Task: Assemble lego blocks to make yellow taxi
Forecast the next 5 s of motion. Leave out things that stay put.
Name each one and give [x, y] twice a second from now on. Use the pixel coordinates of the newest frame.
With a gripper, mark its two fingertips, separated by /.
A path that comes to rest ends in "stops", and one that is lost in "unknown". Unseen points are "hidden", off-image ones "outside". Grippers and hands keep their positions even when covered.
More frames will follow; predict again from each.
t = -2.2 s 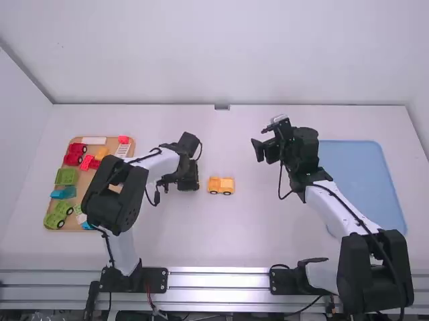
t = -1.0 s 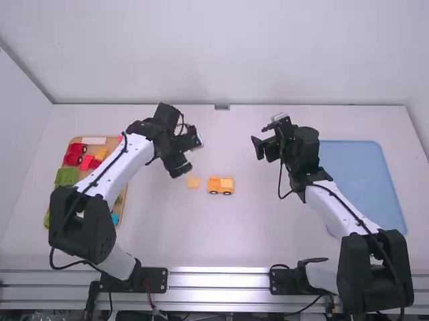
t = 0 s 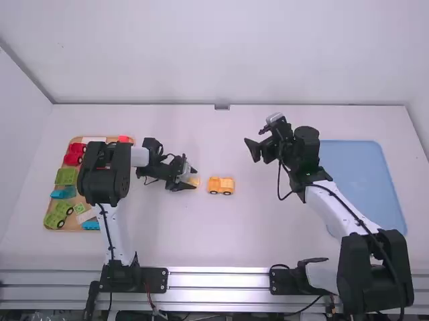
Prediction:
small yellow lego brick: [193, 183] [193, 183] [193, 182] [193, 183] [198, 182] [208, 180] [213, 180] stops
robot's left gripper: [197, 173]/[196, 187] [196, 179]/[195, 189] [194, 176]/[193, 189] [194, 179]/[194, 186] [199, 174]/[198, 181] [213, 179]/[212, 186] [214, 175]/[214, 183] [213, 178]/[214, 185] [213, 180]/[213, 187] [213, 178]/[214, 185] [214, 175]/[215, 183]
robot's right gripper: [245, 139]/[269, 125] [245, 139]/[268, 125] [248, 140]/[273, 127] [244, 154]/[264, 136] [232, 186]/[239, 163] [223, 197]/[225, 172] [221, 191]/[222, 172] [222, 191]/[222, 177] [222, 192]/[222, 170] [224, 190]/[222, 176] [224, 189]/[223, 175]

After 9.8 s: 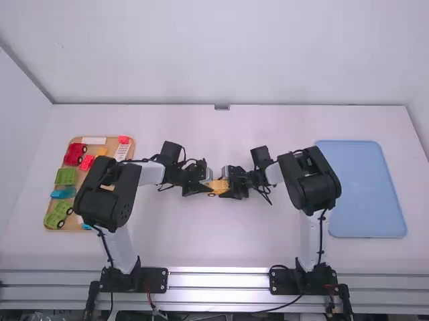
robot's left gripper: [213, 182]/[213, 190] [213, 181]/[213, 188] [213, 179]/[213, 190] [211, 179]/[211, 186] [212, 184]/[212, 184] [212, 184]/[212, 184] [210, 186]/[210, 187] [180, 133]/[192, 158] [100, 141]/[130, 135] [60, 151]/[86, 131] [46, 175]/[64, 148]
robot's right gripper: [219, 194]/[218, 181] [219, 194]/[218, 181] [219, 194]/[218, 181] [219, 194]/[218, 181] [219, 194]/[219, 181] [220, 194]/[219, 180] [219, 194]/[218, 181] [226, 197]/[229, 175] [229, 161]/[238, 135] [213, 153]/[223, 126] [208, 142]/[220, 114]

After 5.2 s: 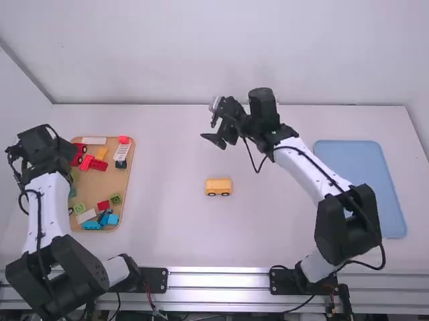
orange-yellow lego roof block: [101, 154] [101, 154] [101, 154] hidden hidden hidden hidden hidden [173, 175] [192, 184] [192, 185]
robot's left gripper: [41, 174]/[61, 148] [48, 167]/[72, 145] [57, 153]/[84, 139] [91, 147]/[111, 148] [90, 149]/[106, 152] [95, 155]/[107, 157] [100, 155]/[107, 156] [104, 143]/[112, 145] [174, 179]/[175, 186] [186, 186]/[186, 193] [188, 181]/[188, 188]
robot's right gripper: [202, 135]/[213, 107] [191, 148]/[195, 119] [191, 148]/[195, 119] [192, 149]/[195, 120] [194, 149]/[198, 121] [194, 149]/[198, 121] [195, 149]/[200, 121] [201, 149]/[207, 122] [225, 151]/[232, 128] [237, 145]/[251, 122] [240, 147]/[256, 125]

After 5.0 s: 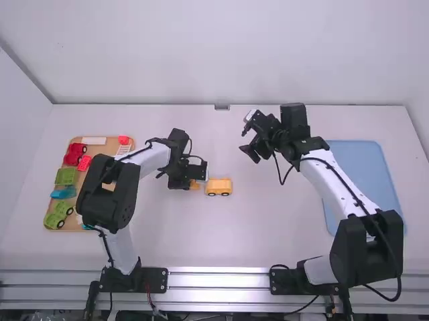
orange-yellow lego roof block: [192, 185] [191, 187] [190, 187] [190, 187] [190, 187] [190, 188] [193, 182] [200, 174] [204, 177] [208, 179] [212, 181]
robot's left gripper: [188, 181]/[188, 188] [188, 178]/[187, 197] [187, 172]/[186, 195] [184, 173]/[188, 196] [190, 177]/[191, 196] [190, 182]/[190, 191] [187, 181]/[187, 188] [201, 168]/[202, 176] [202, 169]/[203, 177] [204, 173]/[205, 181] [210, 178]/[210, 185]
robot's right gripper: [240, 147]/[256, 125] [240, 147]/[256, 125] [240, 147]/[256, 125] [240, 145]/[256, 122] [239, 146]/[255, 123] [239, 146]/[255, 122] [240, 146]/[256, 123] [233, 176]/[239, 150] [220, 198]/[220, 174] stops

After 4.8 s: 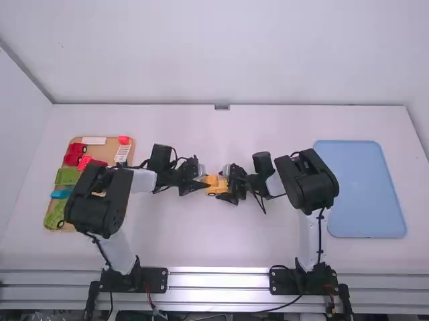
orange-yellow lego roof block: [210, 181] [215, 181] [217, 181] stops
robot's left gripper: [209, 178]/[210, 185] [215, 178]/[216, 185] [217, 179]/[217, 186] [217, 179]/[217, 186] [221, 179]/[221, 186] [221, 177]/[222, 187] [198, 145]/[203, 170] [146, 138]/[170, 147] [120, 144]/[147, 140] [84, 144]/[113, 130] [84, 145]/[113, 132]
robot's right gripper: [216, 196]/[219, 174] [219, 195]/[220, 175] [219, 192]/[220, 178] [219, 192]/[220, 178] [221, 191]/[222, 177] [221, 191]/[222, 177] [221, 191]/[222, 177] [230, 192]/[236, 170] [231, 184]/[236, 159] [217, 191]/[218, 167] [212, 192]/[213, 178]

